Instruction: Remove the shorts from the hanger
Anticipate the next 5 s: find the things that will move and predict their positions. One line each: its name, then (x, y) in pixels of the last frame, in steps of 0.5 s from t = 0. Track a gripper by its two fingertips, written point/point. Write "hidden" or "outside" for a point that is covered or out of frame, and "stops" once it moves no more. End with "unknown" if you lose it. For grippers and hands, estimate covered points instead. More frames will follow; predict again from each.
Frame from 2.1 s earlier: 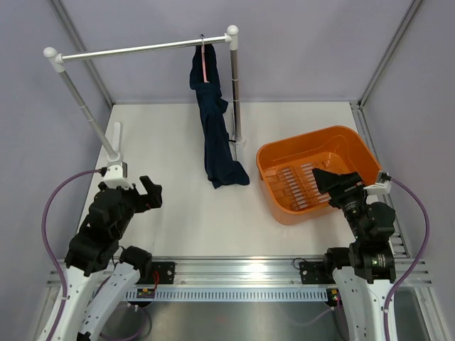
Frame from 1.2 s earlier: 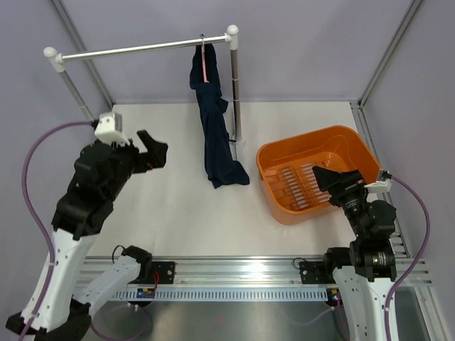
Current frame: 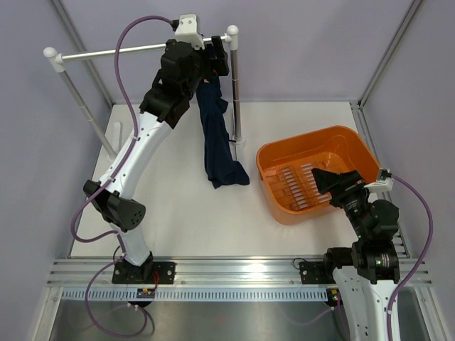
navy shorts: (217, 124) (217, 124) (216, 123) (215, 118) (212, 119) (204, 127) (206, 171) (204, 202) (202, 213) (200, 215) (199, 217)
pink hanger: (205, 70) (205, 70) (206, 68) (208, 65) (203, 67) (195, 80) (208, 144) (205, 177) (205, 192) (204, 202) (204, 206)
robot's left gripper: (195, 56)/(224, 54) (194, 60)/(222, 58) (199, 68)/(220, 67) (206, 71)/(209, 71) (200, 71)/(200, 71) (191, 81)/(192, 81) (206, 139)/(207, 139) (204, 175)/(204, 175) (205, 188)/(206, 189) (204, 199)/(204, 200) (203, 208)/(203, 209)
robot's right gripper: (315, 169)/(326, 178) (314, 168)/(327, 179) (315, 169)/(328, 179) (316, 168)/(329, 179) (316, 168)/(329, 179) (316, 169)/(329, 179) (298, 173)/(312, 178) (269, 183)/(282, 182) (233, 183)/(248, 181) (234, 177)/(238, 176) (250, 175)/(250, 175)

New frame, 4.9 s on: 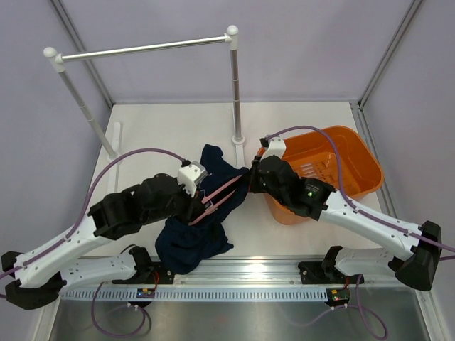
navy shorts: (200, 217) (198, 218) (198, 218) (198, 216) (201, 216) (190, 229) (199, 220) (256, 180) (345, 156) (339, 146) (305, 157)
pink hanger: (204, 206) (204, 205) (206, 205) (206, 199) (203, 160) (188, 141) (166, 124) (161, 141) (167, 157) (168, 161) (168, 161)
robot's left gripper: (204, 206)/(204, 207) (201, 213)/(201, 213) (202, 212)/(203, 212) (200, 197)/(200, 197) (197, 162)/(198, 162) (185, 146)/(185, 146) (166, 116)/(167, 116) (159, 149)/(160, 149) (167, 157)/(168, 157) stops
robot's right gripper: (247, 175)/(247, 175) (256, 171)/(256, 171) (251, 176)/(251, 176) (250, 170)/(250, 170) (219, 188)/(219, 188) (200, 198)/(200, 198) (201, 191)/(201, 191) (317, 59)/(317, 59) (448, 53)/(448, 53) (363, 55)/(363, 55) (347, 97)/(347, 97)

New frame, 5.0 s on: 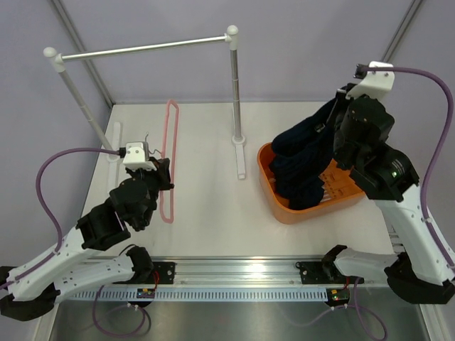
navy shorts: (304, 157) (307, 182) stops
pink hanger: (168, 161) (175, 147) (179, 128) (189, 106) (189, 91) (191, 83) (188, 77) (181, 65) (181, 71) (176, 75) (181, 78)
robot's left gripper: (167, 159)/(168, 159) (175, 143)/(175, 143) (182, 122)/(182, 122) (190, 99)/(191, 99) (185, 83)/(186, 83) (190, 77)/(191, 77) (187, 73)/(188, 73) (178, 60)/(179, 60) (179, 67)/(180, 67) (166, 76)/(184, 74) (150, 80)/(175, 77)
robot's right gripper: (347, 97)/(347, 97) (324, 142)/(350, 150) (317, 155)/(342, 161) (312, 156)/(337, 161) (305, 157)/(330, 161) (300, 158)/(324, 162) (298, 161)/(322, 164) (297, 159)/(321, 162) (293, 160)/(317, 163) (295, 161)/(318, 164) (293, 164)/(318, 166)

